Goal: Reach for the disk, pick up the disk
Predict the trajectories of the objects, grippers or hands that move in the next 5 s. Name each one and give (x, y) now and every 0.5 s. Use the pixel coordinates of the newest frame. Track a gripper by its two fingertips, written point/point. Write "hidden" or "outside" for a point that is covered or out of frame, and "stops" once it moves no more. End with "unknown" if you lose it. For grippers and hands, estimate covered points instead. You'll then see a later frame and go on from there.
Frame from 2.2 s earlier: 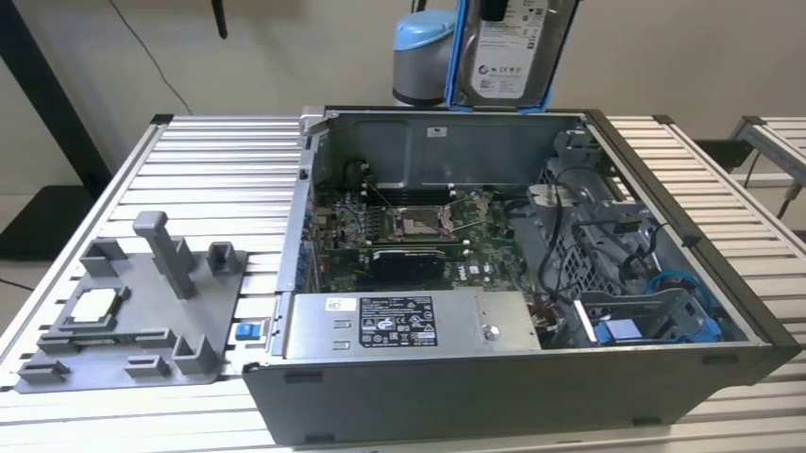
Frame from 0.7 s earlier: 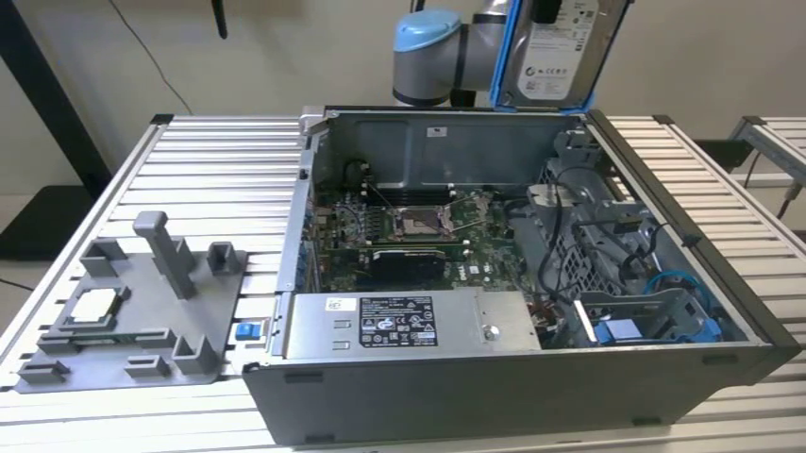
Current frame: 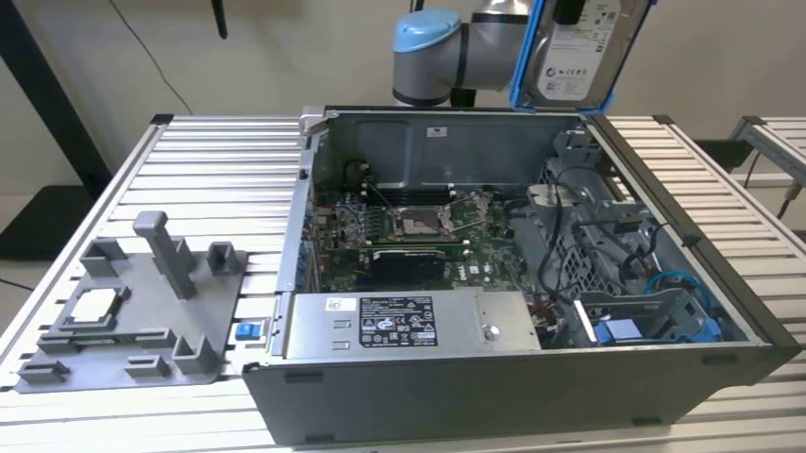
hard disk in blue caddy: (583, 35) (588, 36) (591, 37) (592, 37) (593, 38) (599, 42) (607, 48) (615, 54) (622, 60) (631, 68) (642, 77)
gripper: (564, 20)/(564, 20) (569, 20)/(569, 20) (570, 20)/(570, 20) (570, 20)/(570, 20) (571, 21)/(571, 21) (575, 25)/(575, 25) (580, 29)/(580, 29) (587, 36)/(587, 36) (597, 45)/(597, 45) (606, 55)/(606, 55) (617, 66)/(617, 66)

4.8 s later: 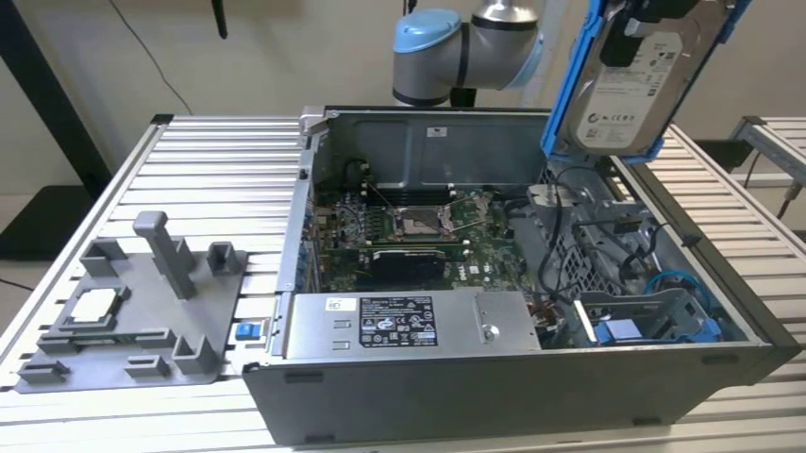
hard disk in blue caddy: (637, 73) (649, 84) (660, 95) (669, 108) (678, 120) (686, 136) (693, 154) (700, 171) (708, 189) (707, 203) (707, 218)
gripper: (612, 62)/(612, 62) (623, 74)/(623, 74) (634, 86)/(634, 86) (645, 100)/(645, 100) (655, 113)/(655, 113) (663, 125)/(663, 125) (673, 144)/(673, 144) (682, 166)/(682, 166) (693, 190)/(693, 190) (698, 212)/(698, 212) (697, 222)/(697, 222)

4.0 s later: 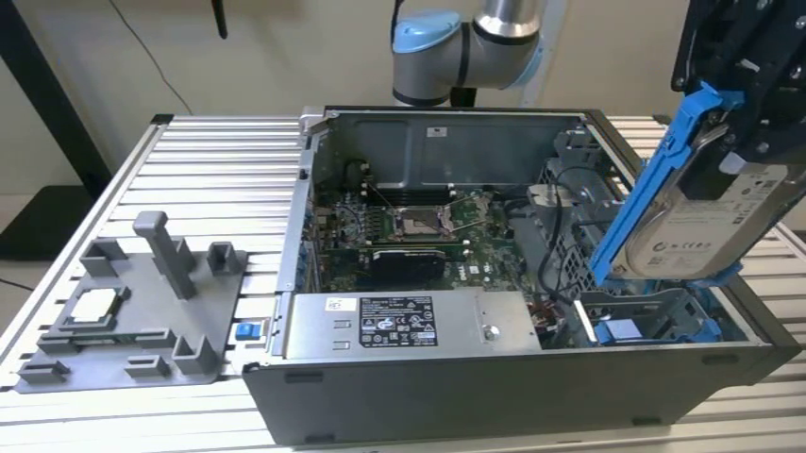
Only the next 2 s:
hard disk in blue caddy: (708, 189) (707, 203) (707, 218) (707, 232) (707, 246)
gripper: (693, 190)/(693, 190) (698, 212)/(698, 212) (697, 222)/(697, 222) (696, 232)/(696, 232) (692, 241)/(692, 241)

